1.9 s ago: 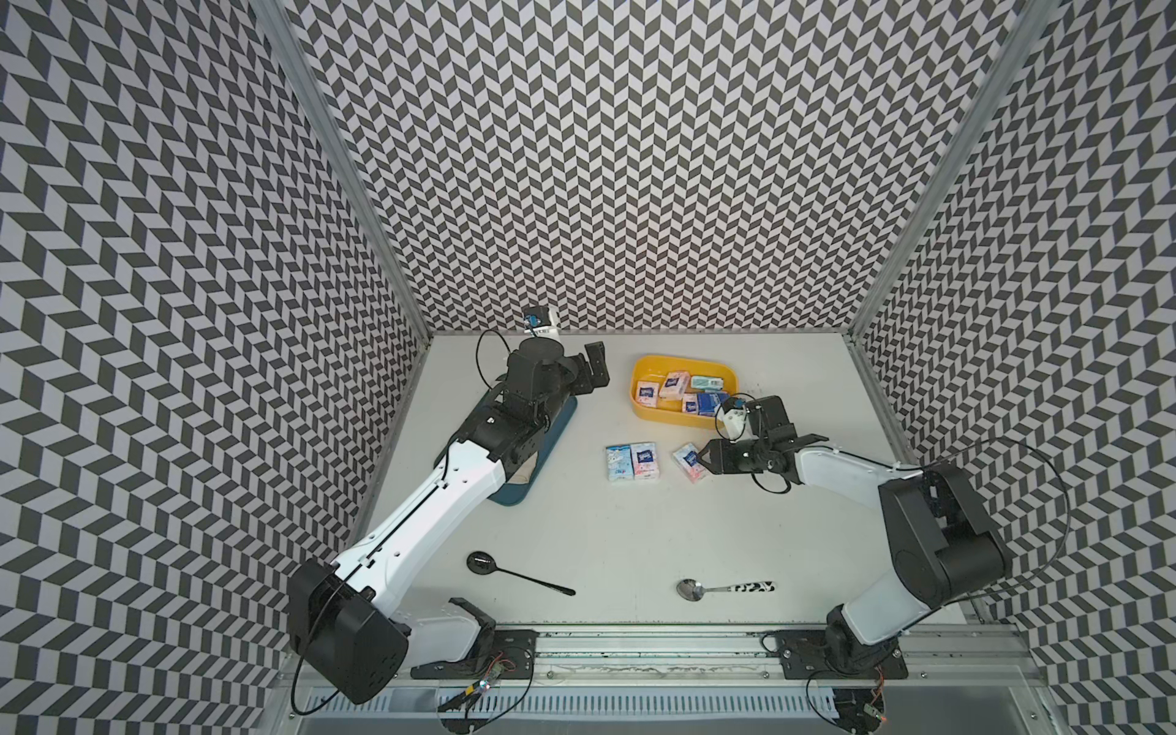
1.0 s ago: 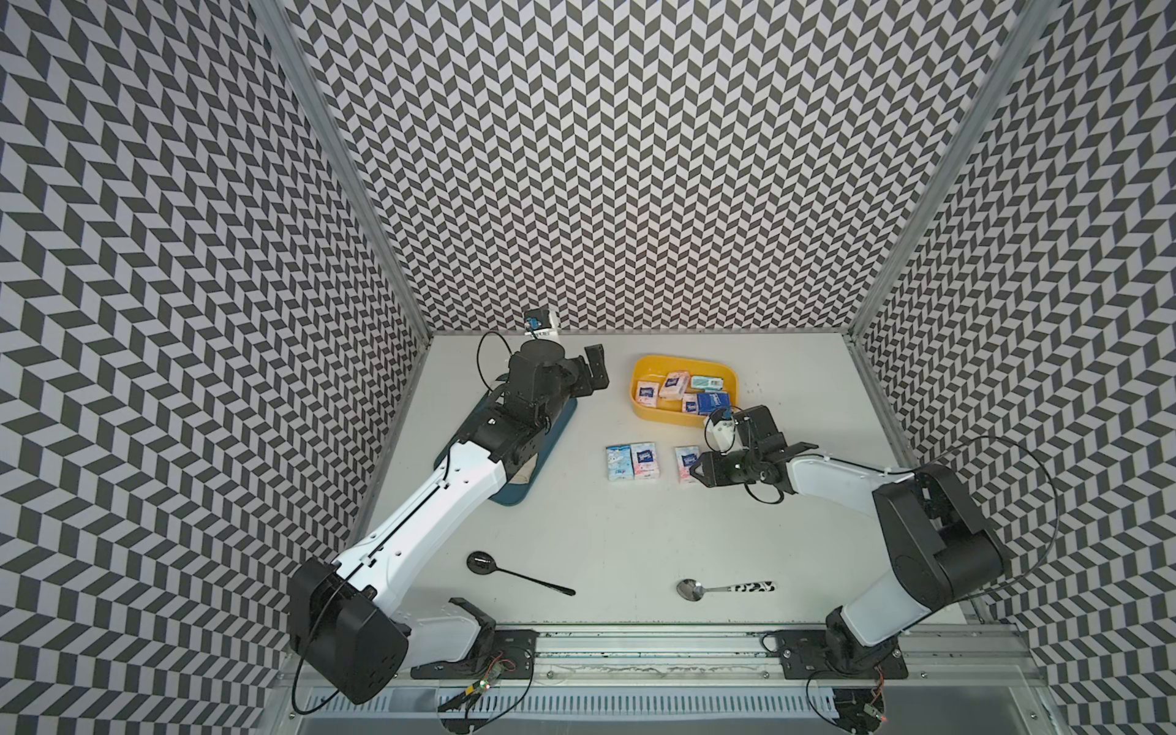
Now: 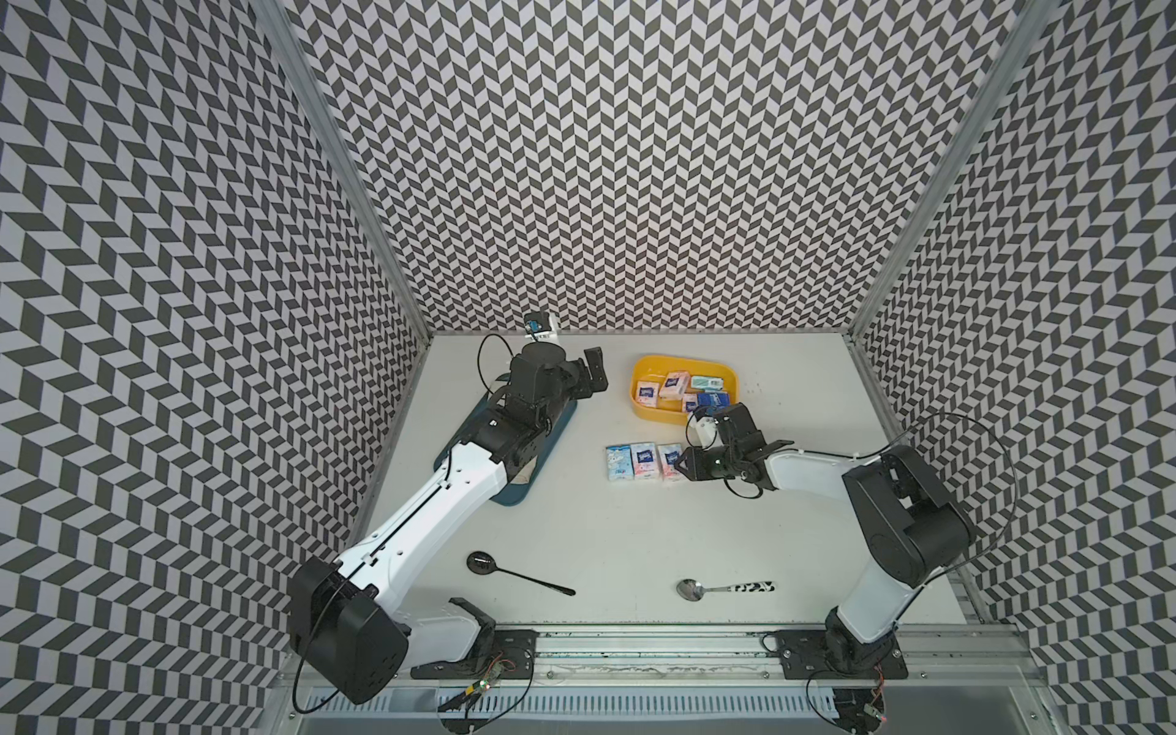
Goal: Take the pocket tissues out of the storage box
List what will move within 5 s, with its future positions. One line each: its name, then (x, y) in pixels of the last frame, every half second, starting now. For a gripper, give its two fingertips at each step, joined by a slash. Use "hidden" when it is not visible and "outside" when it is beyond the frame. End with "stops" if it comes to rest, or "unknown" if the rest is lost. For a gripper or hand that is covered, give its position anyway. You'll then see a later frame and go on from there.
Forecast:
pink tissue pack: (673, 386) (673, 386) (673, 386) (673, 386) (673, 386) (672, 388) (670, 388) (663, 390) (663, 360) (692, 424) (699, 456)
robot's right gripper: (675, 466)/(684, 465) (671, 462)/(680, 463) (673, 427)/(688, 427) (697, 376)/(717, 377) (689, 379)/(708, 379) (672, 388)/(688, 391) (666, 387)/(681, 391) (669, 390)/(671, 390) (672, 363)/(674, 363) (710, 421)/(711, 421) (712, 468)/(713, 468)

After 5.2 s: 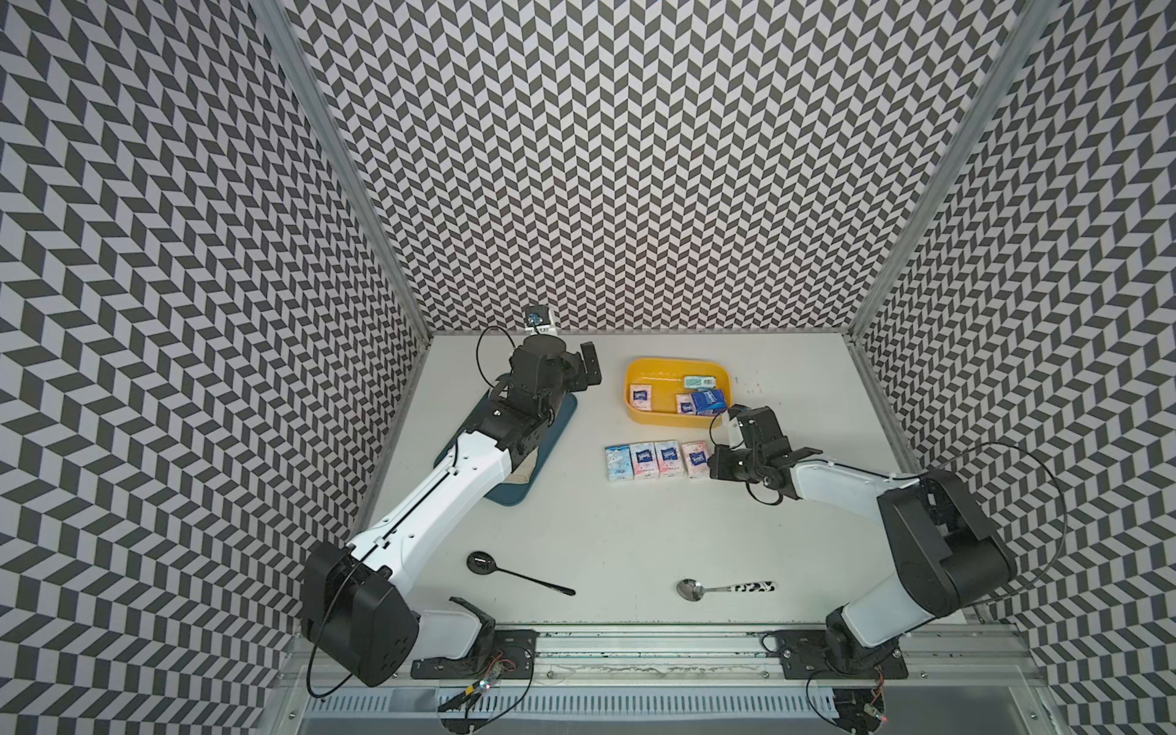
pink tissue pack: (641, 397) (641, 397) (641, 397) (641, 397) (641, 397) (639, 396) (632, 393) (652, 373) (720, 408) (746, 472) (744, 470)
robot's right gripper: (709, 463)/(710, 463) (704, 457)/(705, 457) (700, 458)/(706, 460) (685, 393)/(701, 395) (646, 382)/(663, 383) (638, 398)/(656, 399) (638, 392)/(641, 392) (658, 371)/(660, 372) (727, 404)/(728, 404) (732, 453)/(733, 453) (740, 452)/(761, 456)

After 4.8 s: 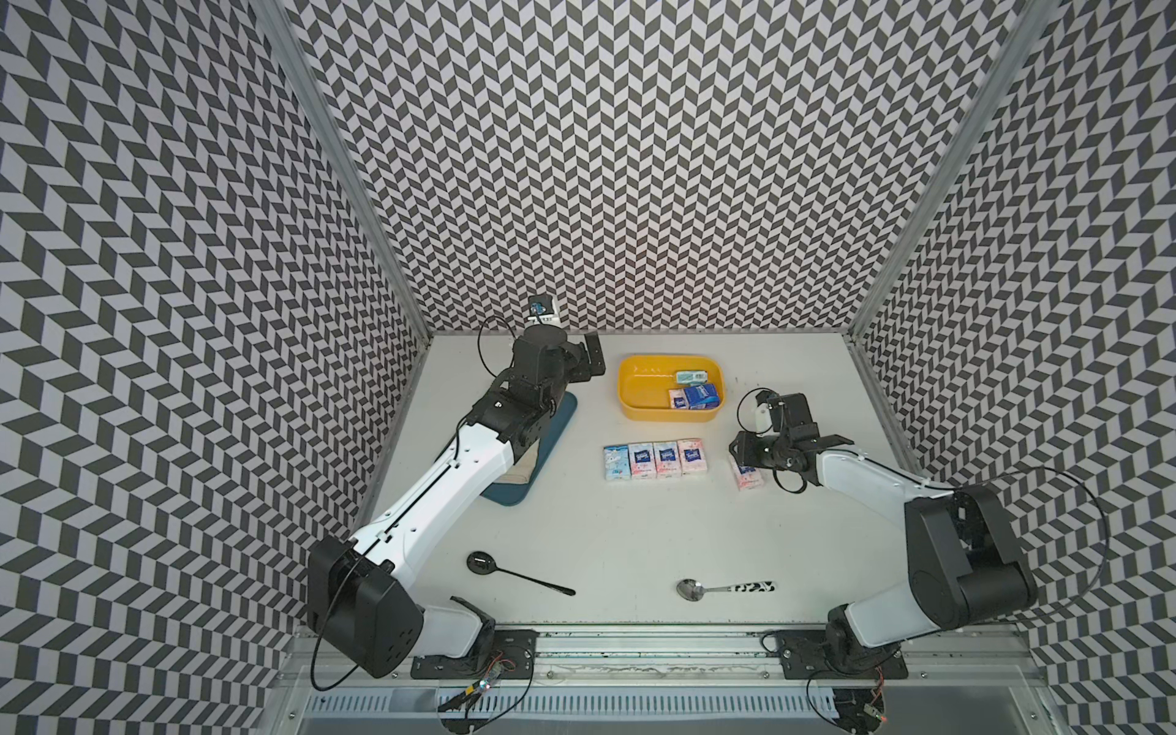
pink tissue pack: (746, 470) (742, 470) (735, 469) (721, 456) stops
robot's left gripper: (547, 341)/(597, 336) (547, 339)/(598, 334) (547, 338)/(597, 332) (546, 338)/(597, 332) (546, 337)/(596, 332) (544, 337)/(595, 331) (548, 340)/(598, 335) (543, 340)/(591, 333) (524, 338)/(572, 329) stops
robot's right gripper: (730, 448)/(747, 450) (742, 466)/(765, 471) (736, 468)/(748, 472) (722, 455)/(732, 459) (712, 454)/(725, 459) (710, 387)/(727, 392) (681, 366)/(704, 362) (662, 374)/(681, 361) (664, 378)/(682, 360) (670, 385)/(687, 365) (681, 380)/(692, 367)

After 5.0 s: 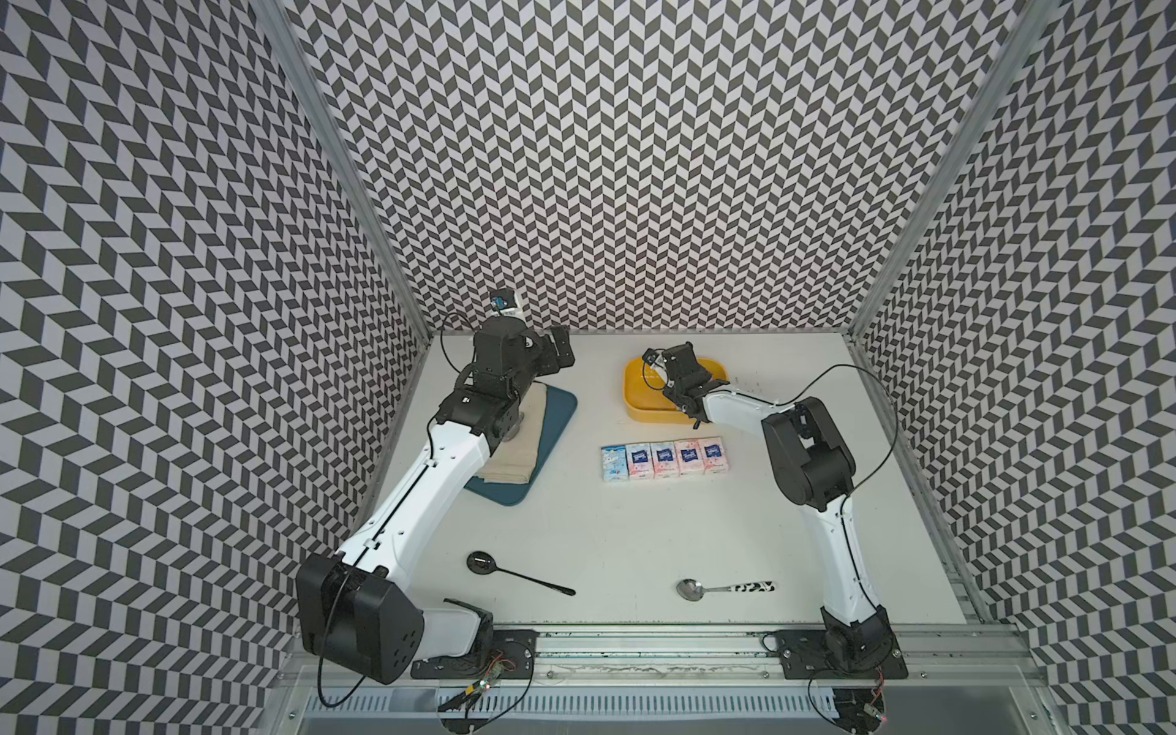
teal tissue pack: hidden hidden hidden (751, 438) (748, 456) (746, 472) hidden hidden (752, 459) stops
robot's left gripper: (518, 339)/(566, 329) (521, 342)/(568, 332) (521, 340)/(568, 331) (559, 343)/(607, 340) (549, 340)/(598, 337) (543, 341)/(593, 337) stops
robot's right gripper: (681, 380)/(692, 367) (688, 366)/(696, 358) (715, 340)/(726, 336) (736, 426)/(746, 424) (739, 439)/(760, 438) (725, 443)/(750, 441) (735, 469)/(755, 466) (745, 470)/(755, 468) (759, 462)/(773, 462) stops

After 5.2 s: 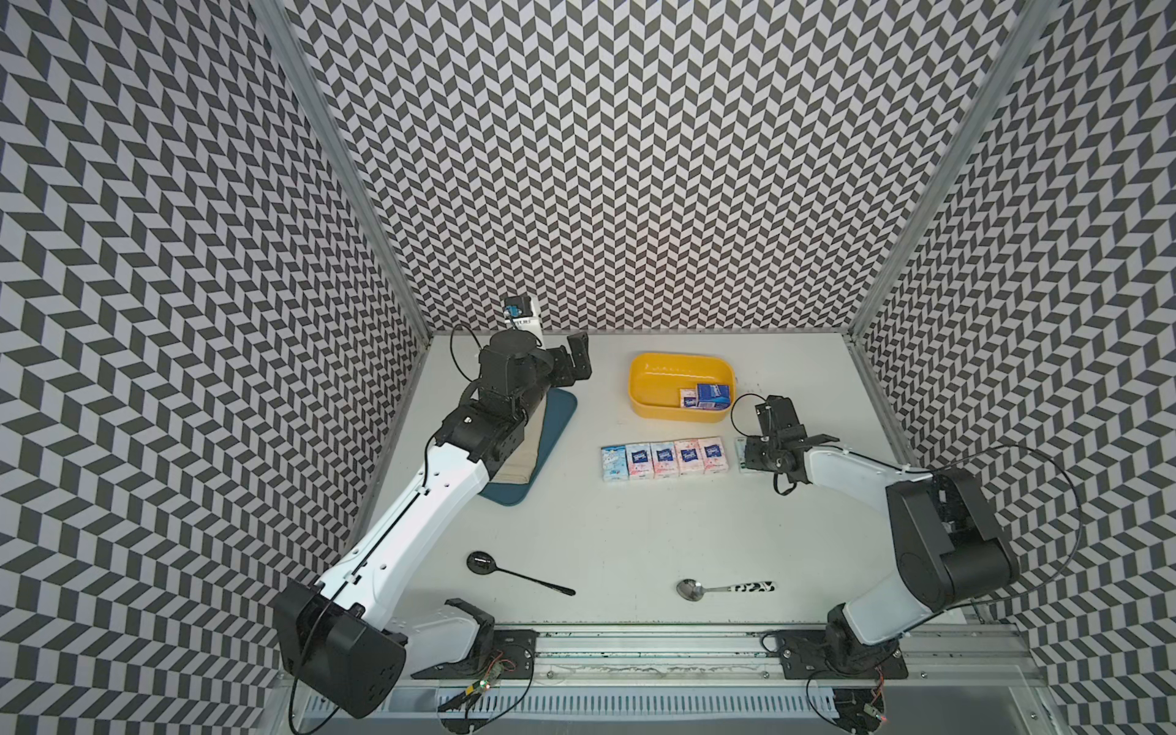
teal tissue pack: (750, 452) (738, 453) (730, 454) stops
robot's right gripper: (751, 453)/(767, 455) (737, 452)/(751, 453) (729, 454)/(743, 454) (718, 453)/(733, 454) (706, 378)/(725, 379) (684, 385)/(705, 382) (692, 395)/(714, 390) (702, 392)/(708, 390) (707, 388)/(709, 387) (711, 361)/(715, 360) (707, 371)/(738, 369)

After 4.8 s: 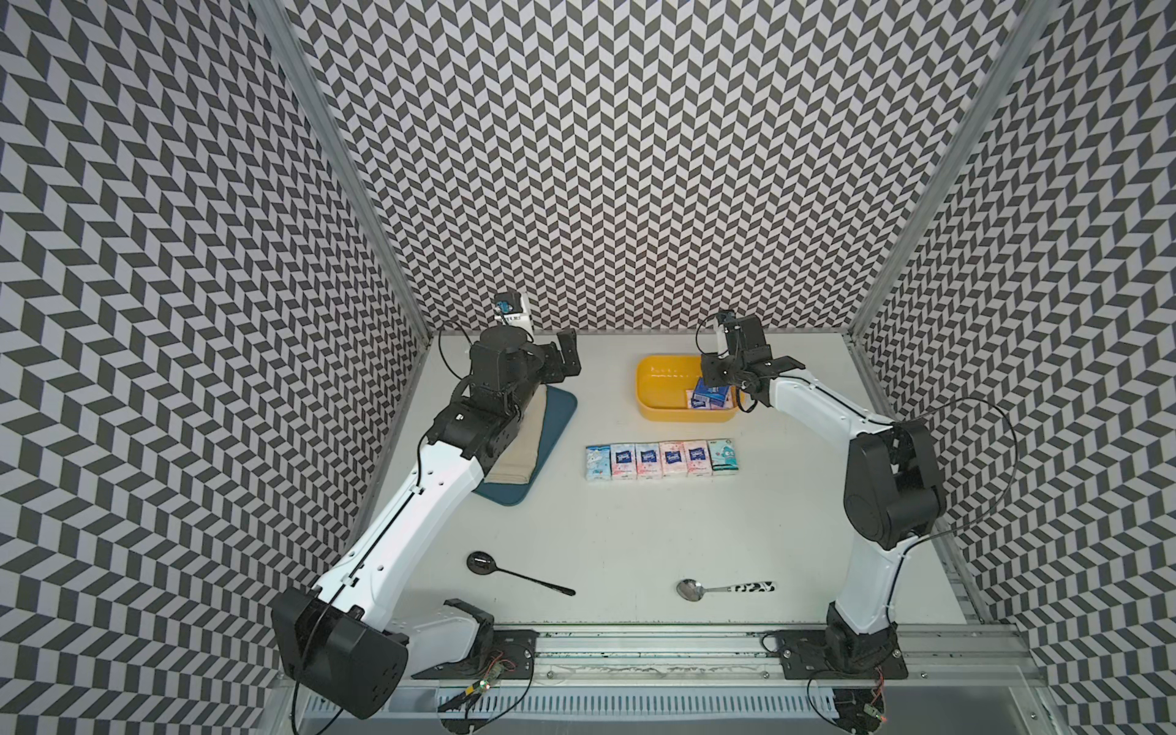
dark blue tissue pack: (711, 390) (709, 390) (708, 388) (707, 388) (707, 388) (706, 390) (707, 390) (731, 386) (752, 405) (753, 448) (753, 458)
robot's left gripper: (524, 338)/(574, 333) (524, 338)/(574, 333) (524, 339)/(575, 334) (526, 340)/(577, 334) (528, 340)/(578, 335) (528, 340)/(578, 335) (528, 340)/(578, 335) (527, 340)/(577, 335) (532, 336)/(581, 329) (546, 339)/(594, 334) (554, 342)/(602, 338)
robot's right gripper: (704, 365)/(727, 362) (700, 378)/(730, 375) (699, 386)/(727, 383) (697, 393)/(724, 390) (694, 393)/(723, 387) (697, 398)/(727, 388) (701, 397)/(722, 390) (706, 378)/(725, 374) (750, 419)/(771, 421) (746, 455)/(770, 459) (743, 429)/(767, 432)

